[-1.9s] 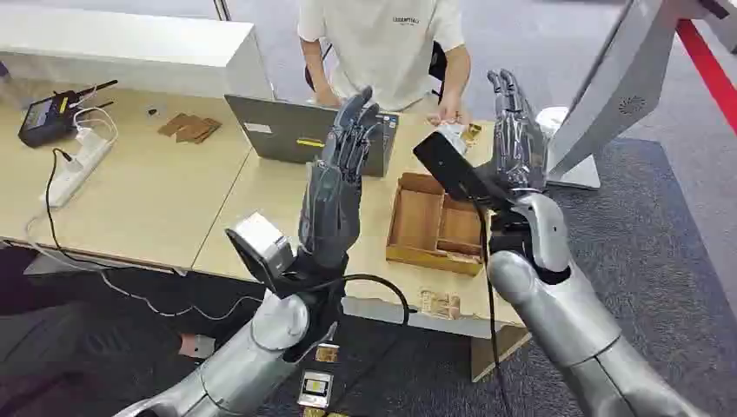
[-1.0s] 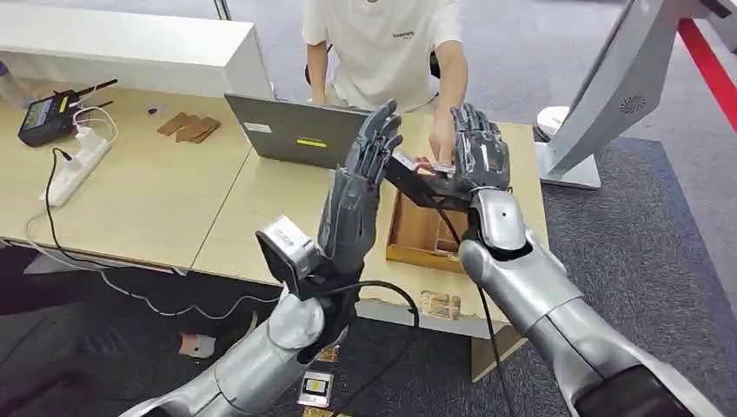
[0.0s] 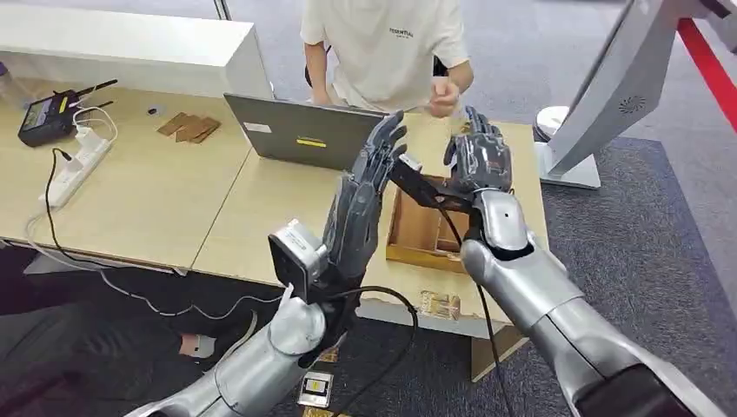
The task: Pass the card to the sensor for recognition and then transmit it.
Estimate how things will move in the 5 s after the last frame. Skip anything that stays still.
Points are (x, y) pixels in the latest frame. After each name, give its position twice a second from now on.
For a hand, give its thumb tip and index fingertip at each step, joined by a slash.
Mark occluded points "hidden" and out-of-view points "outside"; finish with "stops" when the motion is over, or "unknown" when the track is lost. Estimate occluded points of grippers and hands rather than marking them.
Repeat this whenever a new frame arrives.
white card: hidden (500, 176) (539, 208) (536, 216) (537, 232) (546, 250) (544, 260) (533, 265) (523, 244) (513, 185) (492, 154)
left robot hand: (347, 176)/(401, 113) (324, 180)/(374, 114) (307, 178)/(352, 112) (307, 177)/(352, 111) (307, 176)/(352, 111) (307, 178)/(352, 112) (305, 179)/(351, 113) (302, 179)/(347, 113) (302, 181)/(346, 114) (312, 181)/(358, 114) (327, 179)/(376, 114)
right robot hand: (448, 158)/(469, 108) (492, 174)/(525, 126) (529, 204)/(568, 166) (527, 212)/(565, 173) (529, 229)/(565, 191) (537, 248)/(573, 215) (537, 260)/(571, 231) (529, 266)/(559, 236) (518, 241)/(549, 205) (507, 182)/(538, 136) (501, 149)/(529, 113)
human hand on the left: outside (350, 103)/(348, 112) (365, 98)/(360, 109) (367, 101)/(360, 110) (367, 103)/(360, 111) (367, 103)/(360, 111) (367, 103)/(360, 111) (367, 103)/(360, 111) (367, 103)/(360, 111) (358, 105)/(353, 113) (353, 105)/(349, 114)
human hand on the right: (434, 90)/(430, 106) (382, 90)/(377, 97) (379, 100)/(381, 108) (377, 102)/(381, 109) (377, 103)/(381, 109) (377, 103)/(381, 109) (377, 103)/(381, 109) (377, 103)/(381, 109) (377, 103)/(381, 109) (447, 105)/(445, 120) (459, 110)/(460, 126)

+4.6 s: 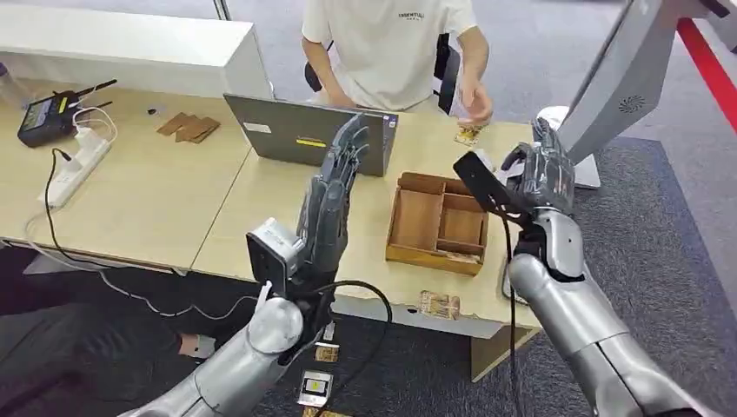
white card: (511, 172) (487, 150) (462, 128) (440, 126) (423, 128) stops
left robot hand: (314, 181)/(360, 114) (330, 179)/(380, 114) (346, 177)/(399, 113) (339, 178)/(390, 115) (327, 179)/(375, 116) (322, 177)/(370, 113) (317, 175)/(364, 111) (318, 174)/(365, 109) (319, 173)/(367, 108) (320, 173)/(369, 108) (323, 174)/(373, 109)
right robot hand: (504, 168)/(536, 121) (500, 145)/(527, 112) (495, 121)/(519, 102) (484, 145)/(491, 116) (472, 179)/(462, 138) (463, 210)/(453, 168) (455, 241)/(443, 198) (459, 243)/(452, 204) (463, 245)/(460, 211) (469, 245)/(468, 211) (475, 245)/(475, 209)
human hand on the right: (464, 106)/(461, 123) (458, 111)/(460, 127) (453, 116)/(460, 131) (429, 112)/(440, 126) (407, 107)/(421, 121) stops

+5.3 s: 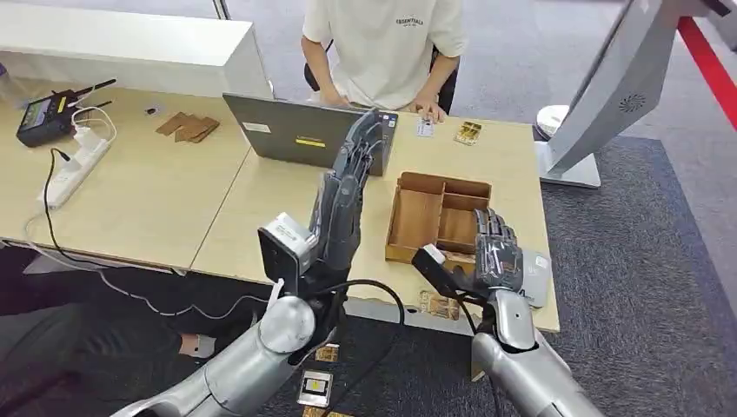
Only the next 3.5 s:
tan card: (462, 257) (460, 252) (459, 248) (459, 243) (466, 208) (476, 179) (486, 156) (494, 136)
left robot hand: (326, 175)/(375, 111) (328, 176)/(379, 111) (332, 177)/(382, 112) (336, 178)/(388, 114) (338, 179)/(389, 116) (350, 180)/(402, 118) (365, 182)/(419, 120) (378, 184)/(434, 122)
right robot hand: (476, 245)/(478, 211) (468, 243)/(481, 211) (462, 241)/(484, 211) (463, 237)/(485, 203) (472, 197)/(504, 155) (482, 165)/(516, 124) (492, 140)/(524, 104) (500, 119)/(531, 86)
human hand on the right: (409, 108)/(423, 118) (409, 108)/(423, 118) (409, 108)/(424, 117) (413, 108)/(426, 115) (439, 108)/(444, 130) (457, 114)/(461, 137) (469, 123)/(476, 138) (479, 130)/(489, 139)

